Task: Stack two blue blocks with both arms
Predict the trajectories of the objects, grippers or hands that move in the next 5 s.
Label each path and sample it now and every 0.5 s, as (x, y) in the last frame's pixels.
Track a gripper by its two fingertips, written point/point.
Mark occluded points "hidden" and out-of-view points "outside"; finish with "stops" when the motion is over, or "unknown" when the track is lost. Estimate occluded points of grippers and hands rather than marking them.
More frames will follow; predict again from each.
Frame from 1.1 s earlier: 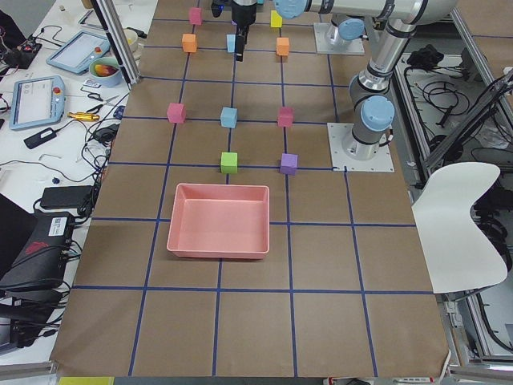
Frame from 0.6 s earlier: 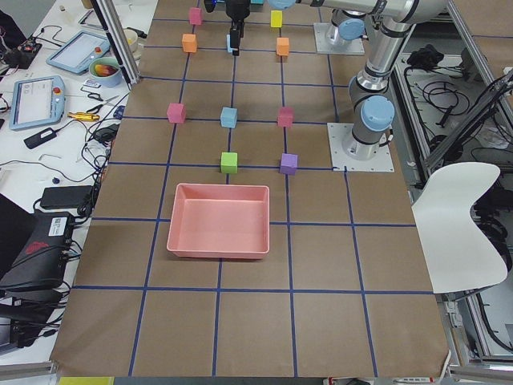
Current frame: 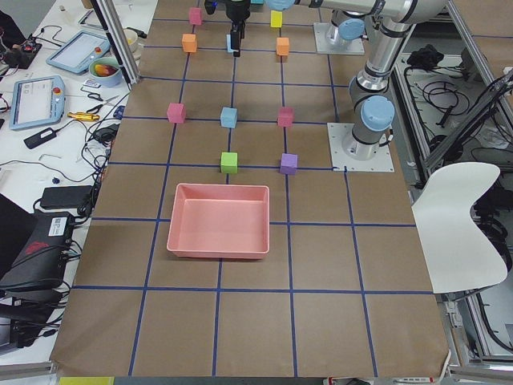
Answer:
robot's left gripper: (237, 59)/(241, 42) (239, 64)/(243, 48) (238, 72)/(242, 55) (235, 98)/(238, 82) (231, 112)/(234, 97) (229, 120)/(233, 105) (229, 124)/(232, 110) (228, 124)/(231, 112) (228, 122)/(230, 114) (227, 120)/(229, 113) (223, 115)/(225, 108)
robot's right gripper: outside (242, 7)/outside (228, 29)/(229, 18) (228, 41)/(228, 30) (231, 45)/(231, 34) (232, 48)/(232, 38) (230, 45)/(230, 39) (218, 48)/(220, 41) (217, 68)/(219, 60) (220, 76)/(222, 68) (221, 78)/(223, 71)

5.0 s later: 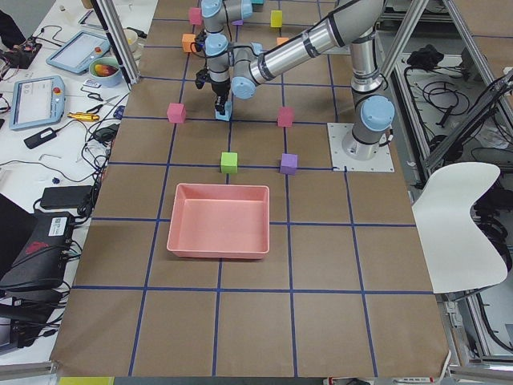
light blue block: (224, 111) (221, 104) (219, 97) (217, 89) (217, 79) (218, 69) (220, 66) stops
robot's left gripper: (223, 115)/(225, 108) (219, 108)/(221, 100) (216, 101)/(218, 93) (217, 94)/(218, 86) (218, 81)/(218, 74) (218, 72)/(218, 65) (220, 70)/(220, 63) (222, 70)/(222, 63) (223, 71)/(223, 64) (223, 74)/(223, 63) (219, 68)/(219, 55)
robot's right gripper: (221, 78)/(223, 71) (222, 81)/(224, 74) (220, 79)/(223, 68) (215, 55)/(219, 43) (223, 19)/(226, 8) (235, 5)/outside (238, 2)/outside outside outside stops

